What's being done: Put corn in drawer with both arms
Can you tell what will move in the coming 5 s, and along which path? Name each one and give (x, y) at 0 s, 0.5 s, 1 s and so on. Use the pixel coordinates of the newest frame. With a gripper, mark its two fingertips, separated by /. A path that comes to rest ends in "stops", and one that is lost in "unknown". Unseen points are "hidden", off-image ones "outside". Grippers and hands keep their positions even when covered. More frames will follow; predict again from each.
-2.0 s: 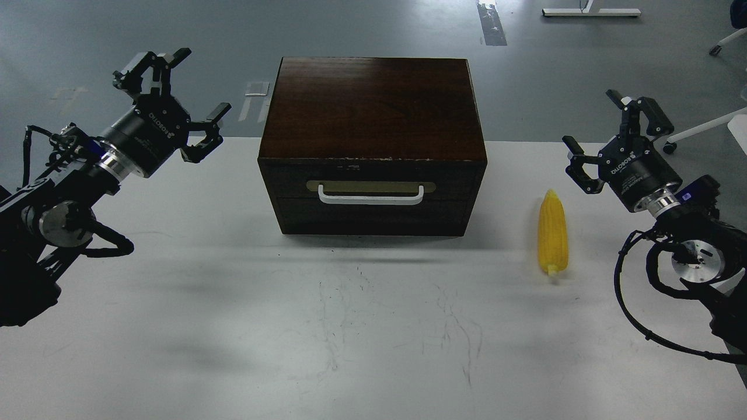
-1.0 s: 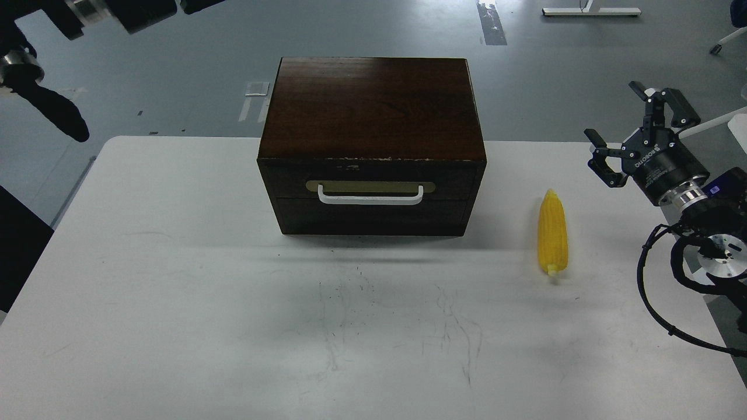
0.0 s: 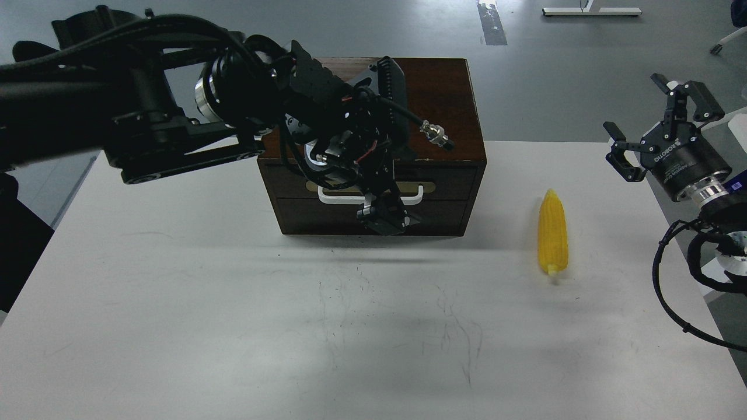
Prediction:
dark wooden drawer with white handle: (371, 182) (371, 182) (371, 182) (371, 182) (371, 182) (371, 182) (371, 186) (371, 195) (371, 201) stops
robot's left gripper: (412, 217)/(407, 160) (388, 228)/(387, 174) (382, 233)/(381, 180) (378, 242)/(377, 190) (373, 248)/(374, 196) (380, 259)/(381, 207) (385, 276)/(389, 223) (388, 302)/(398, 247) (391, 306)/(401, 250) (397, 277)/(406, 220) (500, 113)/(463, 77)
robot's right gripper: (658, 78)/(612, 121) (662, 80)/(615, 123) (662, 82)/(616, 125) (666, 81)/(619, 125) (668, 80)/(621, 123) (668, 80)/(621, 124) (668, 81)/(621, 125) (667, 85)/(621, 128) (668, 85)/(621, 128) (668, 86)/(621, 129) (677, 90)/(630, 133)

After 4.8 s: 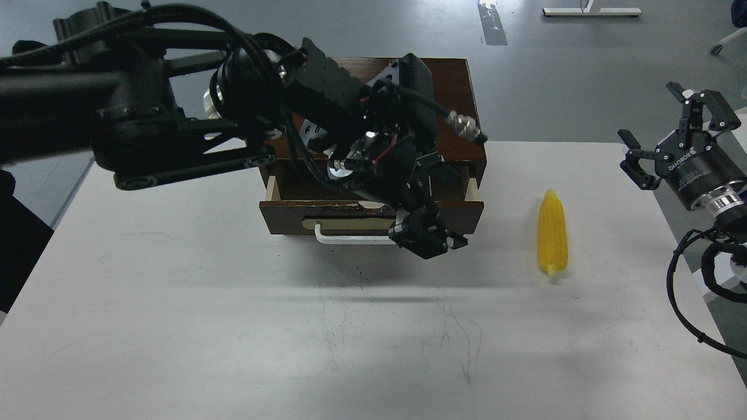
yellow corn cob: (552, 234) (552, 234) (552, 234) (552, 234) (552, 234) (552, 234) (550, 201) (488, 126) (404, 122) hidden hidden
robot's left gripper: (465, 230)/(454, 169) outside/(373, 11) outside/(260, 58) outside/(260, 59) outside/(261, 60) outside/(261, 60) outside/(261, 61) outside/(261, 56) outside/(256, 53) stops
robot's right gripper: (675, 86)/(627, 130) (680, 97)/(634, 140) (649, 116)/(624, 163) (570, 211)/(595, 227) (553, 222)/(588, 228) (542, 239)/(569, 242) (546, 239)/(557, 240) (524, 102)/(537, 100) (417, 128)/(425, 110) (415, 179)/(417, 154) (411, 197)/(413, 163)

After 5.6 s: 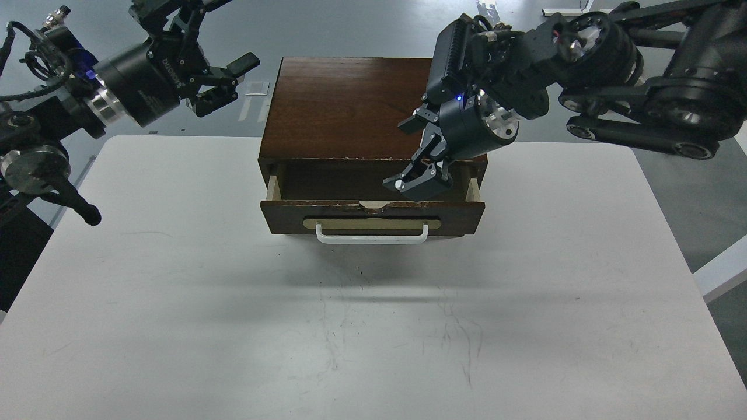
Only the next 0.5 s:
robot's right gripper: (401, 192)/(412, 138) (435, 32)/(459, 59)

